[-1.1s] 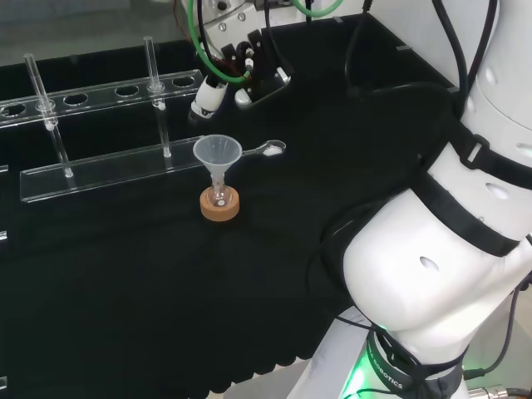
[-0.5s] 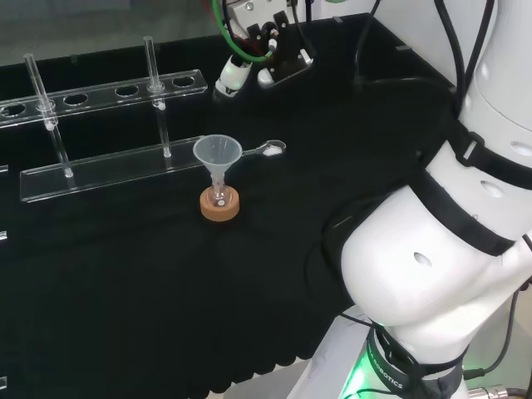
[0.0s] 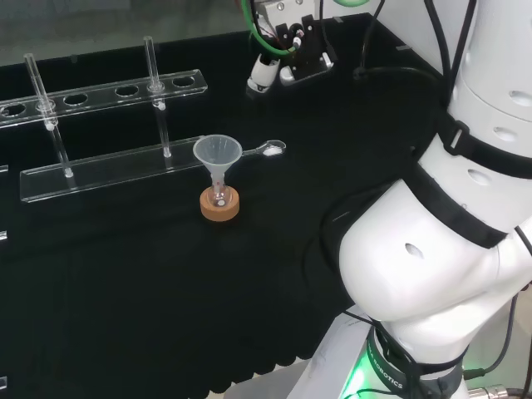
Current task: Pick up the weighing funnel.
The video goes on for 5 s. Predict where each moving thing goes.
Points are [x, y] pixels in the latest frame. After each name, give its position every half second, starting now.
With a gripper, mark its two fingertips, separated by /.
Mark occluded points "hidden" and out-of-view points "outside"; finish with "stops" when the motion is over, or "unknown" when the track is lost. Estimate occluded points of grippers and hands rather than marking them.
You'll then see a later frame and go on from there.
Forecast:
robot gripper: [253, 96]/[254, 68] [269, 105]/[269, 78] [271, 125]/[269, 99] [269, 144]/[267, 120] [269, 155]/[266, 132] [271, 158]/[267, 137] [271, 161]/[267, 141] [272, 161]/[268, 143] [274, 161]/[270, 144] stops

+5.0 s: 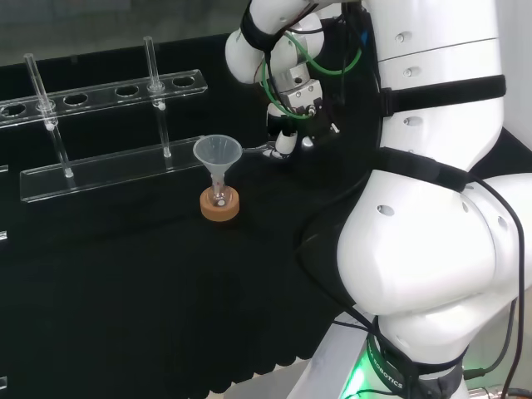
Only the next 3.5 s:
clear glass weighing funnel: [264, 149] [264, 150] [263, 150] [263, 150] [262, 150] [267, 146] [271, 136] [271, 127]
robot gripper: [277, 160]/[274, 145] [278, 161]/[275, 147] [274, 161]/[271, 149] [270, 162]/[268, 150] [267, 162]/[266, 151] [271, 158]/[270, 147] [276, 148]/[274, 137] [276, 139]/[274, 128]

